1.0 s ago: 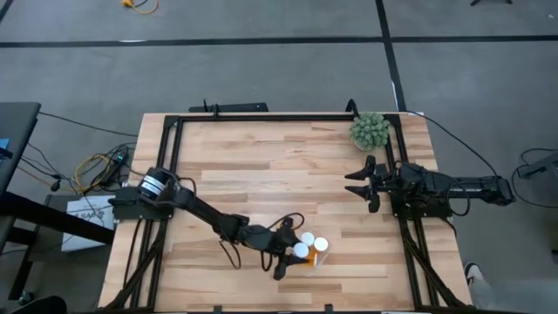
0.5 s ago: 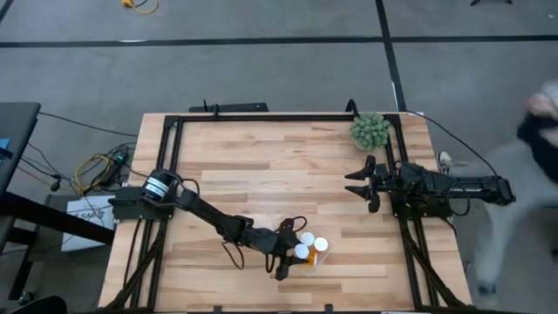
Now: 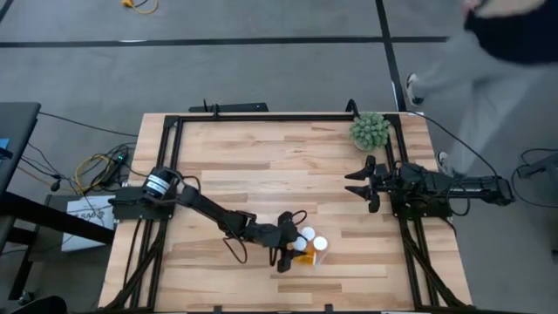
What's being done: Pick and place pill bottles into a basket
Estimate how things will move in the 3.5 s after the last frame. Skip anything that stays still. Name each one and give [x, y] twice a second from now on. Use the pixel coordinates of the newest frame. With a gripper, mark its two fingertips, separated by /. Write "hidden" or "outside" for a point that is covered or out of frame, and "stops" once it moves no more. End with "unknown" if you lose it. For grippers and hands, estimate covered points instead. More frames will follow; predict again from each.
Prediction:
orange pill bottle with white cap: [307, 236] [304, 224] stops
robot's left gripper: [307, 240]/[308, 252] [311, 228]/[313, 240] [317, 222]/[319, 235] [319, 219]/[321, 233] [289, 201]/[291, 214] [250, 188]/[252, 201] [228, 192]/[228, 204] [221, 191]/[219, 203]

